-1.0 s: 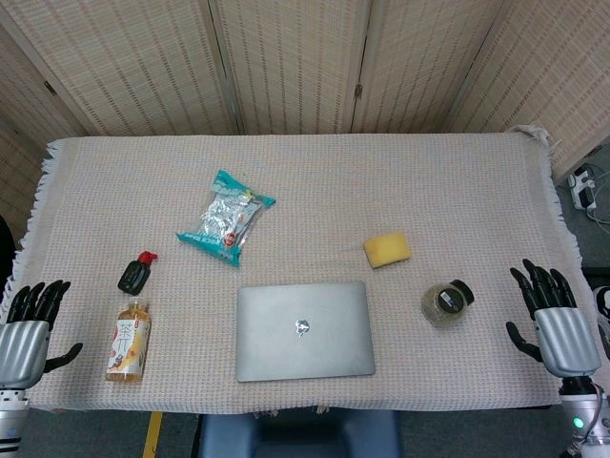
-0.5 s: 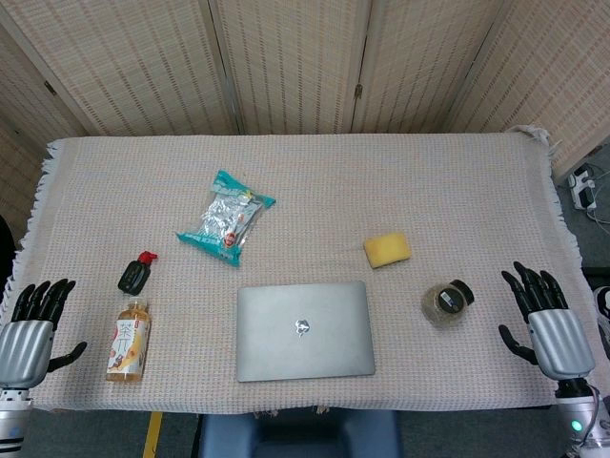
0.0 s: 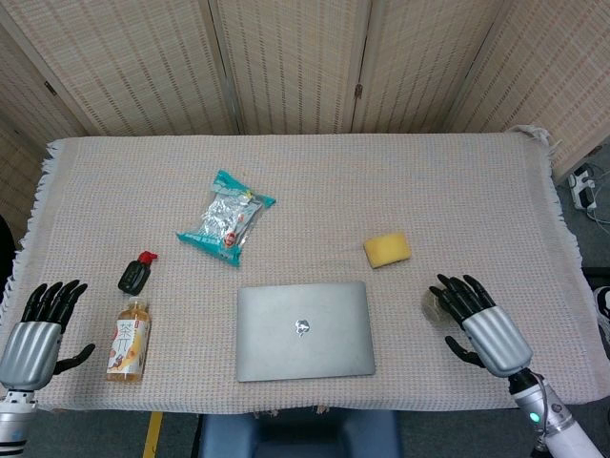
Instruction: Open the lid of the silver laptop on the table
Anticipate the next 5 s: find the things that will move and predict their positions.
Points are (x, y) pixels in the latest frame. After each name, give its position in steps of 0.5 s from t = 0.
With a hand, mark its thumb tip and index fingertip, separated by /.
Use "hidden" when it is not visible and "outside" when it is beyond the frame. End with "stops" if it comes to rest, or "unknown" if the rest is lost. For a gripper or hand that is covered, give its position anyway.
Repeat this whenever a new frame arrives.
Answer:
silver laptop: (304, 331) (304, 331) (304, 331) (304, 331) (304, 329) (303, 326) (302, 322) (299, 314) (297, 304) (296, 300) (295, 296)
left robot hand: (93, 345)/(87, 285) (98, 348)/(93, 289) (105, 349)/(102, 290) (108, 349)/(105, 290) (107, 349)/(105, 289) (107, 348)/(105, 288) (111, 348)/(111, 289) (126, 351)/(129, 292) (149, 362)/(159, 308) (182, 374)/(204, 330) (216, 369)/(243, 330)
right robot hand: (447, 338)/(430, 288) (371, 366)/(335, 329) (332, 378)/(292, 348) (315, 384)/(274, 358) (308, 381)/(268, 356) (306, 376)/(265, 350) (300, 370)/(263, 348) (295, 363)/(259, 341) (290, 353)/(255, 329) (286, 342)/(253, 318) (284, 335)/(251, 312)

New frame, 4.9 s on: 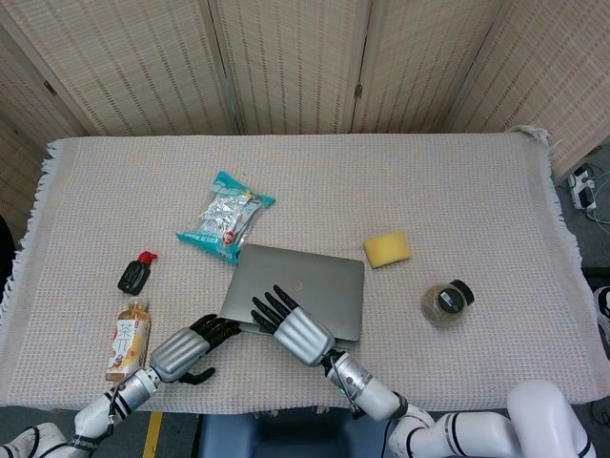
silver laptop: (295, 297) (295, 294) (295, 291) (296, 287) (296, 285) (296, 285) (299, 283) (301, 280) (302, 266) (301, 255) (301, 252)
left robot hand: (213, 369)/(240, 330) (230, 366)/(257, 328) stops
right robot hand: (284, 336)/(252, 312) (284, 333)/(251, 309) (285, 331)/(254, 307) (288, 328)/(257, 304) (289, 325)/(261, 300) (291, 311)/(260, 282) (300, 272)/(273, 237) (314, 241)/(289, 203) (325, 215)/(305, 175) (333, 192)/(317, 151) (333, 183)/(318, 141)

